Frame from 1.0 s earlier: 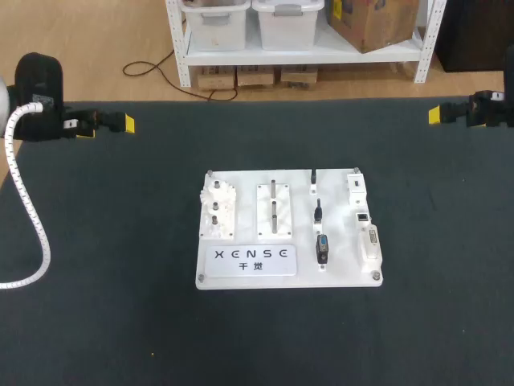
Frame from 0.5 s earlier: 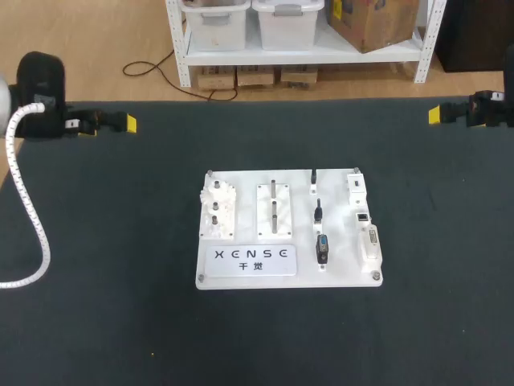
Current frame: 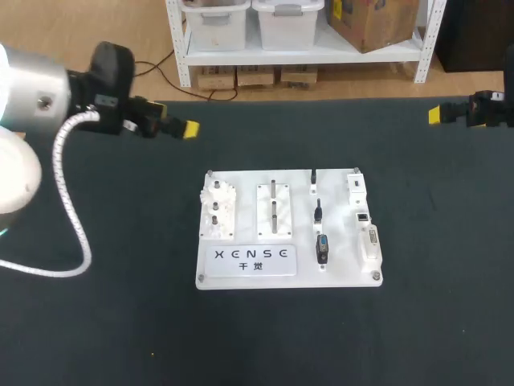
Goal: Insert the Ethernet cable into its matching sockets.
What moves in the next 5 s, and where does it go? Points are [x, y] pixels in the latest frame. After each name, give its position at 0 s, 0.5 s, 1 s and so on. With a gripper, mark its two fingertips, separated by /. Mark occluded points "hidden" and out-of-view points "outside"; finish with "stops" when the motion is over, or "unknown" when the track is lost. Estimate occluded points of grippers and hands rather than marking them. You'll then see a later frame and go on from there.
robot's left gripper: [167, 120]/[196, 136] [229, 138]/[241, 173] [251, 163]/[245, 205] [253, 176]/[249, 215] [248, 183]/[250, 223] stops
robot's right gripper: [429, 127]/[463, 130] [429, 127]/[463, 130] [429, 127]/[463, 130] [429, 127]/[463, 130] [429, 127]/[463, 130] [400, 136]/[436, 139] [325, 178]/[368, 179] [304, 211]/[352, 207] [300, 218]/[347, 212] [311, 220]/[329, 218] [315, 219]/[321, 218]

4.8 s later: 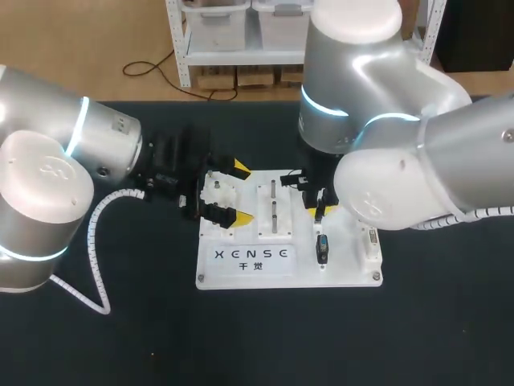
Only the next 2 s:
black Ethernet plug: [320, 212] [326, 201] [340, 202] [353, 203] [367, 203]
robot's right gripper: [315, 220]/[321, 219] [320, 211]/[327, 210] [350, 206]/[357, 205] [358, 211]/[365, 211] [362, 213]/[369, 212]

